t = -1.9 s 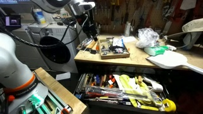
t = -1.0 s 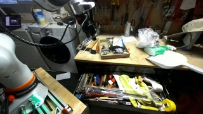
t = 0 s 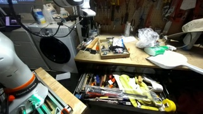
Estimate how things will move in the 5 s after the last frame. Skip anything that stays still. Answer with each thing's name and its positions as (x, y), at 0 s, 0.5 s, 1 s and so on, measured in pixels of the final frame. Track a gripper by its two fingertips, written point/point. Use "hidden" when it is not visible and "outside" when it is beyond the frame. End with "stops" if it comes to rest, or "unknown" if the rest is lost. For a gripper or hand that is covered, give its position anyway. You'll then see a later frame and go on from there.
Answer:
gripper: (86, 42)/(88, 38) (87, 45)/(92, 42) (88, 47)/(93, 43) (89, 48)/(93, 44) (90, 49)/(93, 46) (91, 50)/(93, 48) (91, 51)/(93, 49) (92, 52)/(94, 51) (93, 52)/(94, 51) (92, 53)/(93, 52) (91, 53)/(92, 51)

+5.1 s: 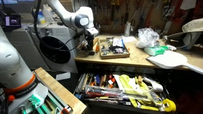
small black and silver hardware part: (91, 53) (91, 52) (91, 50) (90, 49) (88, 49) (87, 49) (86, 50) (89, 52) (90, 53) (91, 54) (92, 54)
gripper: (91, 54)/(92, 51) (90, 54)/(91, 51) (90, 52)/(91, 48) (90, 50)/(90, 46) (91, 51)/(90, 47) (89, 51)/(87, 47) (86, 51)/(84, 46) (88, 52)/(86, 47) (89, 52)/(87, 47) (89, 52)/(87, 48) (90, 54)/(88, 50)

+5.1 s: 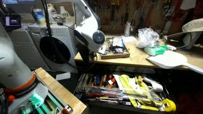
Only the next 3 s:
gripper: (90, 54)/(88, 50) (91, 55)/(87, 49) (91, 56)/(88, 49) (94, 60)/(89, 53) (94, 57)/(88, 50) (94, 50)/(87, 46) (84, 45)/(79, 41)

